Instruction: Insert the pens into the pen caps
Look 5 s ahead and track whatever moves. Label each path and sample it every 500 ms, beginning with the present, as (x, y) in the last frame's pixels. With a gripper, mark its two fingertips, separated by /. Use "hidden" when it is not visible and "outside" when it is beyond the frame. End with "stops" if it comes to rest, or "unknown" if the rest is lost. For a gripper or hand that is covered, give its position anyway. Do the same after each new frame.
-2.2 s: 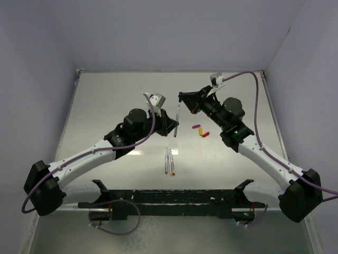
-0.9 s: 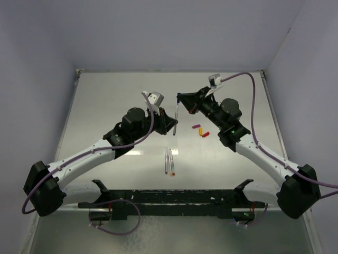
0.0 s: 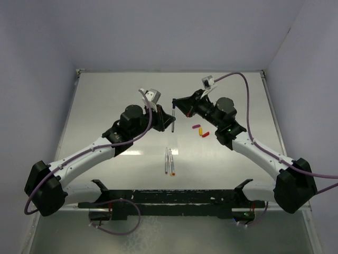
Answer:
white pen with blue tip: (173, 117) (170, 117) (169, 117) (168, 116) (166, 115) (162, 113) (163, 114) (161, 114) (159, 116) stops
blue pen cap: (174, 104) (170, 105) (169, 105) (167, 104) (165, 103) (165, 100) (166, 102) (162, 103) hidden hidden hidden
robot's left gripper: (174, 117)/(175, 117) (171, 116)/(171, 117) (169, 116)/(169, 116) (168, 116)/(169, 116) (167, 115)/(167, 115) (162, 111)/(163, 111) (163, 114)/(163, 114) (162, 114)/(162, 114) (159, 116)/(159, 116) stops
robot's right gripper: (174, 101)/(174, 101) (170, 103)/(170, 103) (168, 103)/(168, 103) (166, 105)/(166, 105) (165, 101)/(165, 101) (165, 95)/(168, 94) (166, 90)/(173, 88) (182, 91)/(191, 90) (191, 102)/(199, 102) stops

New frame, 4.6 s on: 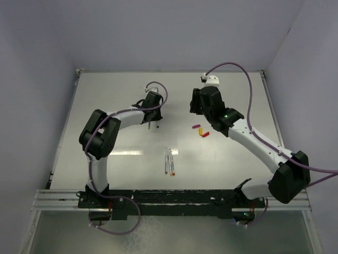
robot's left gripper: (157, 117)/(159, 117) (157, 117)/(160, 117) (156, 113)/(160, 113) (156, 140)/(160, 142) (159, 151)/(164, 153) (162, 156)/(167, 159) (163, 159)/(168, 162) (161, 161)/(165, 164) (160, 161)/(164, 164) (160, 160)/(164, 162) (160, 161)/(162, 161)
robot's right gripper: (192, 103)/(200, 103) (192, 103)/(200, 103) (191, 103)/(204, 104) (202, 106)/(214, 109) (204, 105)/(216, 108) stops

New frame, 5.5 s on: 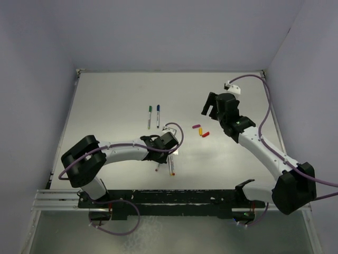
white pen with magenta tip: (162, 159) (160, 156) (158, 150) (158, 146) (155, 143) (156, 142) (156, 141) stops
robot's left gripper: (162, 161)/(162, 161) (158, 158)/(158, 158) (158, 149)/(158, 149) (159, 145)/(159, 145) (155, 143)/(155, 143) (157, 141)/(157, 141) stops
robot's right gripper: (205, 106)/(221, 111) (202, 111)/(213, 113) (195, 118)/(206, 121) (190, 119)/(201, 123) (187, 121)/(198, 125) (186, 123)/(196, 127) (188, 125)/(198, 129) (187, 124)/(198, 128) (188, 122)/(197, 125) (191, 123)/(198, 125) (194, 123)/(198, 124)

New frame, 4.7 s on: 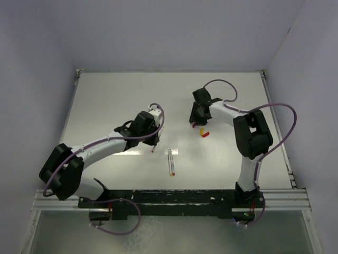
white pen with magenta tip: (157, 140) (158, 140) (158, 140) (158, 139) (161, 136) (171, 127) (183, 116) (188, 112) stops
magenta pen cap: (194, 124) (194, 124) (195, 123) (195, 125) (195, 118) (194, 101) (194, 95) (194, 90) stops
robot's left gripper: (158, 140)/(158, 140) (159, 140)/(159, 140) (159, 140)/(159, 140) (159, 140)/(159, 140) (162, 136)/(162, 136) (172, 127)/(172, 127) (185, 116)/(185, 116) (189, 113)/(189, 113) stops
robot's right gripper: (192, 123)/(198, 124) (194, 123)/(198, 124) (196, 125)/(197, 125) (195, 123)/(195, 123) (194, 120)/(194, 120) (196, 94)/(196, 94) (195, 92)/(195, 92) (195, 86)/(195, 86) stops

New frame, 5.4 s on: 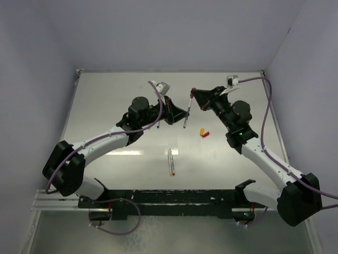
white pen with magenta tip: (188, 112) (187, 112) (186, 112) (184, 112) (184, 111) (183, 111) (177, 109) (170, 114) (165, 117) stops
magenta pen cap: (192, 93) (190, 98) (187, 99) (186, 99) (185, 99) (184, 99) (178, 96) (175, 101) hidden hidden hidden
robot's left gripper: (188, 113)/(188, 113) (188, 113)/(188, 113) (187, 113)/(187, 113) (185, 111)/(185, 111) (184, 110)/(184, 110) (184, 111)/(184, 111) (177, 108)/(177, 108) (171, 115)/(171, 115) (165, 116)/(166, 116) stops
robot's right gripper: (193, 90)/(193, 90) (190, 95)/(190, 95) (186, 98)/(186, 98) (185, 98)/(185, 98) (183, 98)/(183, 98) (183, 99)/(183, 99) (181, 89)/(187, 86) (193, 86)/(201, 85) (195, 99)/(202, 98) (196, 102)/(202, 101) (194, 104)/(204, 103)

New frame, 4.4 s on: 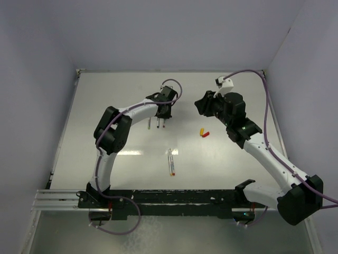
white pen with yellow tip: (170, 162) (170, 162) (170, 162) (170, 162) (170, 162) (170, 162) (169, 162) (168, 162) (164, 161) (160, 156) (159, 155)
robot's left gripper: (165, 117)/(166, 117) (164, 117)/(167, 117) (165, 104)/(169, 104) (160, 141)/(166, 143) (160, 152)/(166, 154) (165, 158)/(171, 160) (165, 160)/(171, 163) (166, 159)/(171, 161) (164, 158)/(166, 158) (161, 152)/(163, 153) (157, 148)/(162, 150)
robot's right gripper: (196, 102)/(201, 101) (194, 104)/(203, 103) (194, 105)/(206, 105) (201, 111)/(212, 113) (201, 111)/(212, 113) (201, 113)/(212, 115) (202, 113)/(212, 115) stops

